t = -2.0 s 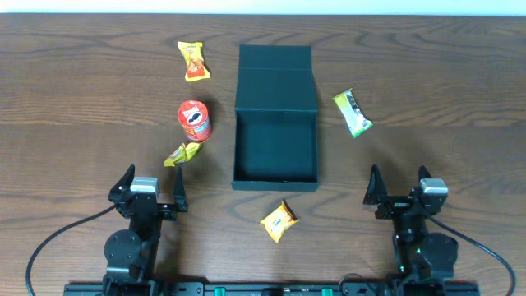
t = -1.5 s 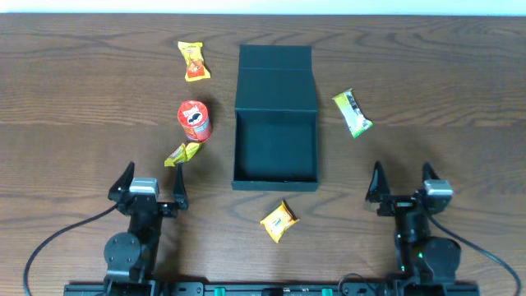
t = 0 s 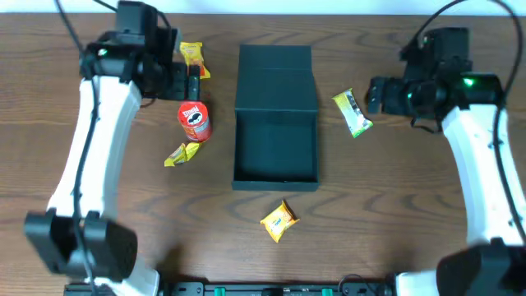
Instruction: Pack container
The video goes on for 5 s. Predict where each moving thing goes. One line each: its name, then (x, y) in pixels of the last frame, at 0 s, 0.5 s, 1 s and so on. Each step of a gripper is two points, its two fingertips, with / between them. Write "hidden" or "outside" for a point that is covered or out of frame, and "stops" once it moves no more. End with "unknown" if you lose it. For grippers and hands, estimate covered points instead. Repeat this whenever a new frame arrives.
red chips can: (195, 121) (194, 122) (193, 122) (193, 123) (195, 123) (204, 104) (230, 97) (258, 118) (256, 142) (260, 147) (261, 147)
left gripper: (148, 86)/(196, 86) (154, 101)/(200, 101) (160, 116)/(205, 116) (167, 121)/(208, 121) (175, 119)/(209, 119) (186, 100)/(218, 101) (213, 93)/(246, 95) (244, 112)/(276, 115) (243, 117)/(277, 121) (233, 104)/(273, 110) (222, 98)/(261, 104)
right gripper: (372, 109)/(375, 81) (364, 107)/(371, 80) (356, 105)/(367, 78) (355, 102)/(366, 76) (357, 99)/(368, 73) (358, 94)/(369, 67) (359, 90)/(370, 63) (360, 91)/(371, 63) (360, 93)/(371, 65) (361, 95)/(369, 67) (355, 115)/(358, 90)

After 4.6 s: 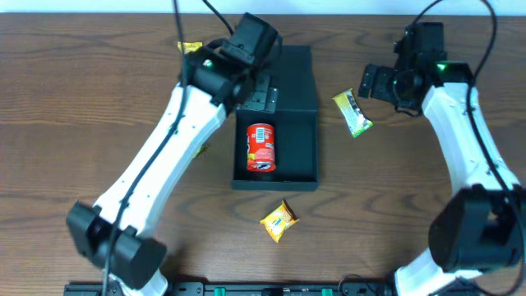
red chips can: (261, 147) (261, 147) (258, 147) (258, 147) (259, 147) (259, 147) (259, 147) (250, 147) stops
green and white snack bar: (353, 113) (353, 113) (358, 111) (343, 108) (328, 106) (306, 134) (292, 143) (274, 145) (271, 151) stops
left gripper: (230, 100)/(271, 107) (220, 97)/(258, 104) (220, 97)/(258, 104) (224, 98)/(254, 104) (228, 99)/(249, 104) (228, 99)/(248, 104) (228, 99)/(246, 102) (228, 99)/(244, 102) (228, 99)/(243, 102) (227, 100)/(241, 103) (201, 135)/(215, 143)
right gripper: (361, 95)/(368, 67) (353, 120)/(355, 95) (353, 116)/(353, 99) (342, 111)/(342, 96) (331, 107)/(331, 93) (308, 139)/(308, 126) (289, 148)/(289, 135) (269, 151)/(270, 138) (266, 153)/(267, 136) (275, 149)/(274, 127) (291, 149)/(289, 125)

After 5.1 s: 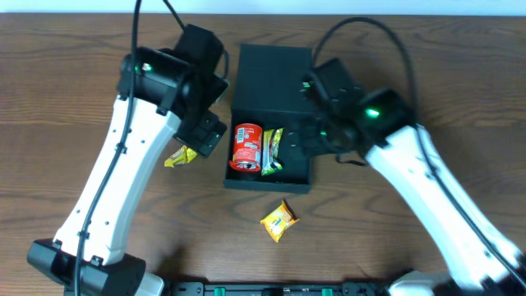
slim yellow candy packet: (185, 155) (185, 155) (185, 155) (185, 154) (184, 153) (185, 151) (187, 150) (193, 133) (209, 114) (250, 122) (268, 137)
left gripper: (194, 144)/(209, 153) (171, 156)/(187, 150) (173, 166)/(192, 152) (176, 165)/(194, 151) (177, 162)/(194, 149) (181, 157)/(192, 148) (183, 151)/(192, 146) (187, 134)/(196, 129) (199, 111)/(207, 106) (240, 116)/(248, 110) (263, 128)/(270, 124)
right gripper: (294, 150)/(293, 125) (325, 167)/(324, 137) (331, 168)/(330, 136) (330, 165)/(330, 132) (330, 161)/(330, 128) (328, 158)/(329, 126) stops

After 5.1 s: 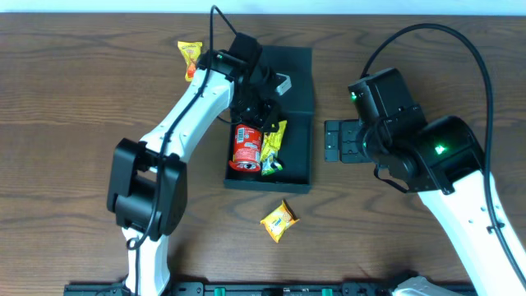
green and white snack bar: (272, 151) (279, 152) (282, 151) stops
left gripper: (269, 132)/(276, 127) (261, 126)/(277, 122) (265, 108)/(283, 103) (253, 81)/(274, 77) (191, 52)/(226, 54) (175, 66)/(210, 68) (178, 73)/(213, 74) (181, 80)/(216, 78) (186, 83)/(217, 76) stops
right gripper: (326, 157)/(326, 125) (326, 157)/(327, 124) (326, 156)/(327, 124) (326, 156)/(327, 124) (325, 155)/(325, 123) (320, 153)/(320, 121) (318, 152)/(318, 120) stops

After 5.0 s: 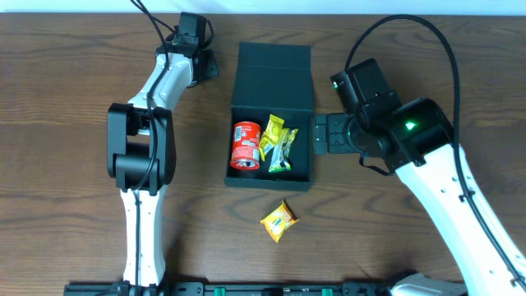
left gripper: (188, 83)/(216, 74) (187, 84)/(215, 75) (180, 81)/(210, 75) (168, 62)/(200, 56) (167, 67)/(201, 58) (171, 77)/(210, 58) (181, 93)/(225, 66) (190, 98)/(230, 72) (192, 93)/(225, 72) (195, 90)/(219, 72) (193, 90)/(219, 71)
right gripper: (316, 150)/(316, 118) (315, 150)/(316, 118) (314, 148)/(315, 117) (304, 141)/(304, 110) (284, 134)/(281, 106) (282, 139)/(279, 111) (285, 145)/(282, 115) stops

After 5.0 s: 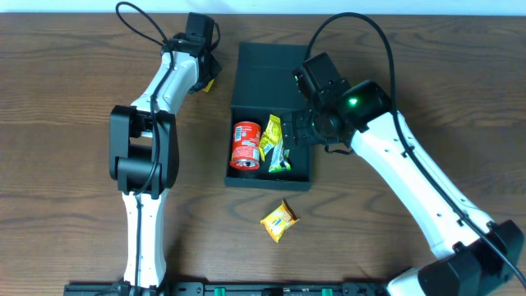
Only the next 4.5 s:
yellow and orange snack packet: (196, 76) (194, 79) (192, 81) (199, 104) (206, 127) stops
left gripper: (193, 90)/(219, 71) (191, 91)/(215, 78) (188, 92)/(212, 85) (182, 85)/(206, 80) (176, 77)/(200, 76) (186, 112)/(208, 106) (191, 133)/(211, 125) (187, 134)/(205, 126) (182, 134)/(198, 126) (179, 133)/(195, 126)
right gripper: (286, 146)/(284, 117) (286, 146)/(284, 116) (286, 146)/(284, 116) (298, 137)/(296, 108) (309, 127)/(309, 100) (316, 133)/(316, 106) (321, 137)/(320, 109) stops

